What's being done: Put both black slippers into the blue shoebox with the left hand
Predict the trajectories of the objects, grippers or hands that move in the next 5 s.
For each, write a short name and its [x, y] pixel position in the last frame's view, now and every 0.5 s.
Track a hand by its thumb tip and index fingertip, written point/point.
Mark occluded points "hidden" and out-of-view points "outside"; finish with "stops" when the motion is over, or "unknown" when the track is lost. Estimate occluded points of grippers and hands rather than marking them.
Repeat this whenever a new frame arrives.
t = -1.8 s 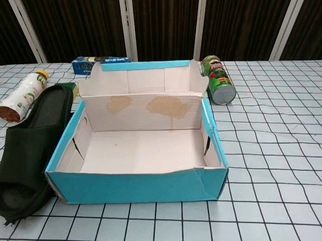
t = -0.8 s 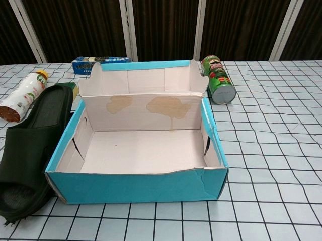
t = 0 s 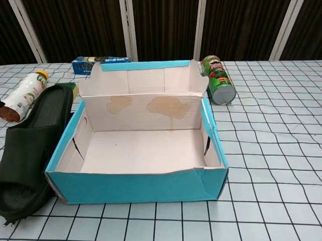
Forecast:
black slipper: [34, 148] [34, 148] [34, 148] [31, 147] [8, 115] [3, 28] [78, 80] [131, 94] [132, 110] [140, 111] [141, 123]
silver five-fingered robot hand: [0, 168]/[5, 104] [0, 186]/[21, 116] [12, 188]/[29, 114] [13, 183]/[25, 123] outside outside [43, 88]/[85, 79] [98, 100]/[136, 103] [106, 114]/[139, 118] [115, 111]/[150, 114] [117, 124]/[150, 128]

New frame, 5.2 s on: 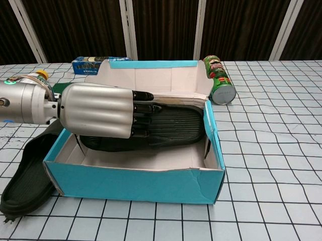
black slipper: [142, 127] [149, 124] [151, 127] stops
black slipper: [43, 162] [43, 162] [43, 162] [43, 162] [43, 162] [43, 162] [43, 162] [41, 163] [37, 165] [25, 126] [50, 18]
blue shoebox: [142, 134] [149, 127] [153, 128] stops
silver five-fingered robot hand: [118, 129]/[149, 134] [127, 127]/[157, 132] [113, 123]/[174, 129] [80, 103]/[147, 92] [0, 63]/[29, 20] [9, 131]/[34, 84] [35, 139]/[62, 101] [47, 143]/[74, 111] [53, 146]/[78, 119] [37, 108]/[63, 83] [43, 0]/[91, 0]

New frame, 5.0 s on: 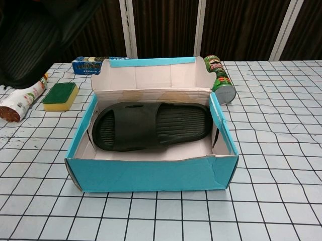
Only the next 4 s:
black slipper: [152, 126] [152, 126] [152, 126] [151, 129] [146, 128] [142, 128] stops
black slipper: [50, 18] [138, 62] [160, 107] [153, 142] [139, 148] [133, 152] [138, 146] stops
blue shoebox: [153, 128] [153, 128] [153, 128] [151, 131] [142, 133] [139, 133] stops
silver five-fingered robot hand: [43, 0]/[91, 0] [124, 60]/[195, 34] [148, 108]/[220, 92] [146, 149]/[212, 143] [138, 158]/[198, 158] [138, 165]/[198, 167] [146, 161]/[205, 152] [127, 154]/[197, 147] [65, 106]/[137, 58]

